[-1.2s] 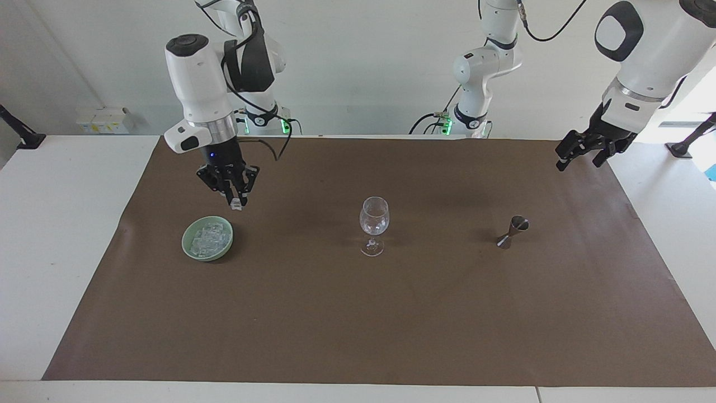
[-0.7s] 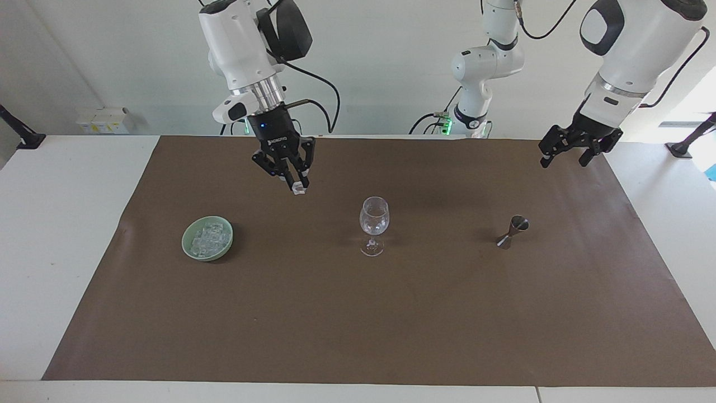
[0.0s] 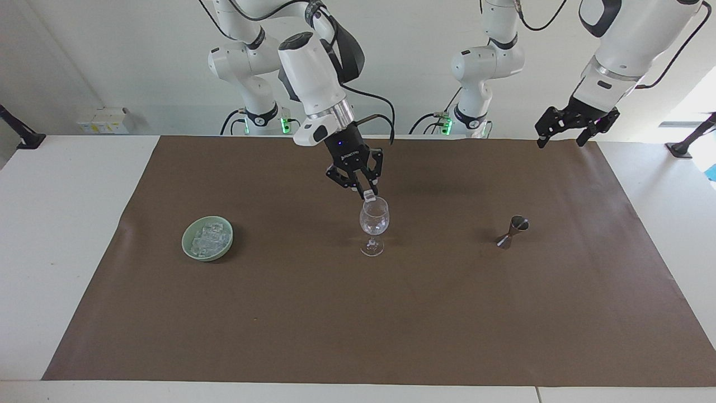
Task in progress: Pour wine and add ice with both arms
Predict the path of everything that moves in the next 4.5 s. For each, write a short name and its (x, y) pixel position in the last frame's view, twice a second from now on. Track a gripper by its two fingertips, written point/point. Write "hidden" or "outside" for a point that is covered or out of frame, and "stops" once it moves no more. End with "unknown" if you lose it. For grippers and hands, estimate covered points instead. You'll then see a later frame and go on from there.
clear ice cube: (369, 196) (372, 199) (374, 213) (375, 224) stops
robot's right gripper: (364, 198)/(374, 194) (367, 201)/(378, 197) (360, 202)/(388, 192) (307, 183)/(342, 176) (239, 153)/(277, 154) (196, 146)/(236, 150) (194, 149)/(233, 152) (183, 148)/(223, 151) (179, 146)/(218, 150) (178, 147)/(217, 151)

